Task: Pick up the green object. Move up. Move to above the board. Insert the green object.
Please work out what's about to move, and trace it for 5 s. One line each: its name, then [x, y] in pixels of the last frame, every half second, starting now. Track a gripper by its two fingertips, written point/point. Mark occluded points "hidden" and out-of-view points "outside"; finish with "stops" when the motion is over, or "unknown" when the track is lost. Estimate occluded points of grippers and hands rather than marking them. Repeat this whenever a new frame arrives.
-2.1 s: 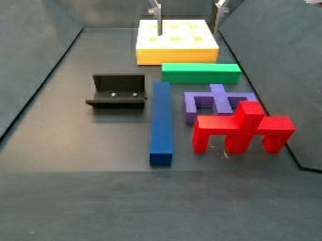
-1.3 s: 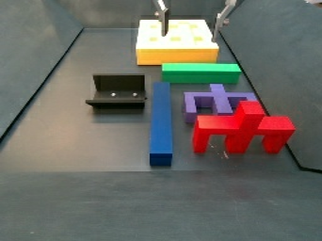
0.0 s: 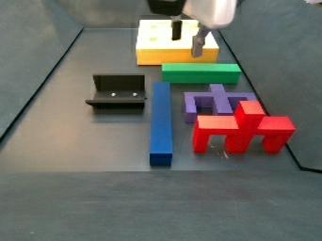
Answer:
green bar: [201, 73] [201, 73] [201, 73] [201, 73] [200, 73] [200, 73] [199, 72] [196, 71] [194, 68] [203, 23] hidden
gripper: [175, 39]/[194, 54] [180, 42]/[187, 59] [195, 51]/[200, 68] [194, 58]/[199, 74] [197, 65]/[202, 81] [198, 70]/[200, 78] [196, 68]/[198, 76] [194, 67]/[197, 74] [192, 63]/[194, 70] [197, 31]/[201, 38] outside

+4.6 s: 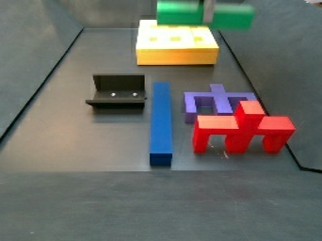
green bar: [205, 15] hidden hidden hidden hidden hidden hidden hidden [186, 7] [186, 17] [187, 22]
gripper: [201, 17]/[204, 22] outside outside outside outside outside outside outside [177, 3]/[190, 3] [177, 15]/[189, 15] [178, 20]/[190, 20]

